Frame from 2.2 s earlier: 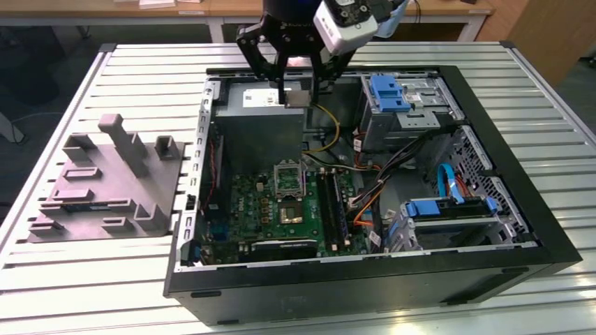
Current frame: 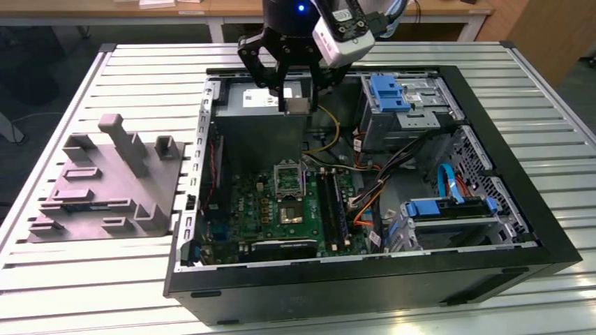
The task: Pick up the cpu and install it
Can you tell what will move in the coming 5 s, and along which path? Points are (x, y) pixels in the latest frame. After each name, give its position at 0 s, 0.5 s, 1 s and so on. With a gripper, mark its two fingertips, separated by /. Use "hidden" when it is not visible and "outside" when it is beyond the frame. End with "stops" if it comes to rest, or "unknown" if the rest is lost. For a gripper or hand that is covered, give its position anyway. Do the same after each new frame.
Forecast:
square silver CPU: (297, 106) (297, 116) (297, 125) (297, 133) (297, 140) (296, 145) (296, 149) (296, 153) stops
gripper: (313, 109)/(286, 110) (313, 121)/(286, 122) (313, 129)/(286, 130) (312, 137)/(286, 139) (312, 145)/(286, 146) (312, 149)/(286, 150) (311, 153)/(286, 154) (311, 157)/(286, 158) stops

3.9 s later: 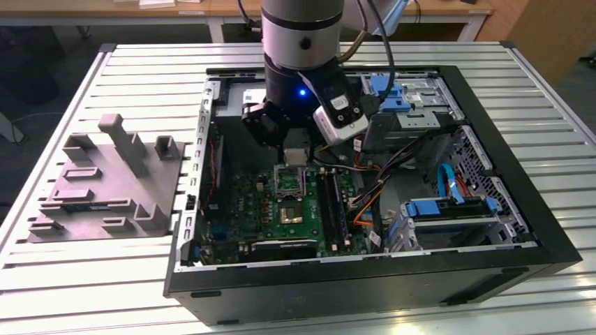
square silver CPU: (295, 156) (295, 157) (295, 157) (295, 157) (295, 158) (295, 161) (295, 163) (294, 165) stops

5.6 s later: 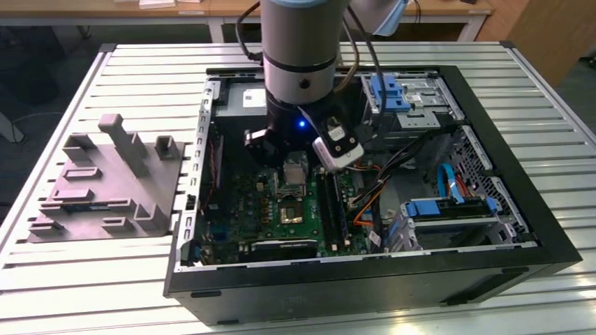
square silver CPU: (294, 175) (294, 180) (294, 185) (294, 190) (294, 191) (294, 192) (294, 192) (294, 195) (293, 199) (293, 203) (292, 207)
gripper: (309, 177)/(286, 179) (309, 184)/(286, 186) (309, 189)/(286, 191) (309, 192)/(286, 194) (309, 193)/(286, 195) (309, 193)/(286, 195) (309, 193)/(286, 195) (308, 196)/(286, 198) (308, 201)/(286, 203) (308, 205)/(286, 207) (306, 208)/(285, 210)

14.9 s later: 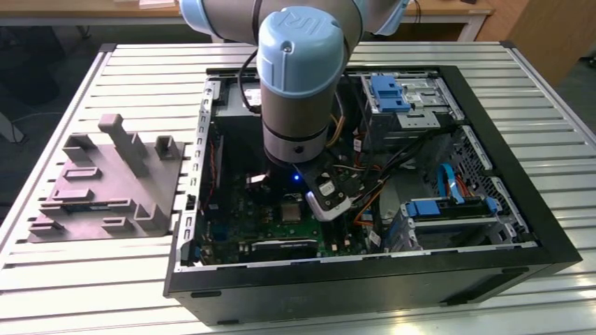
gripper: (305, 212)/(283, 214) (307, 211)/(281, 214) (307, 209)/(281, 211) (307, 206)/(281, 208) (304, 204)/(283, 206) (297, 205)/(290, 205) stops

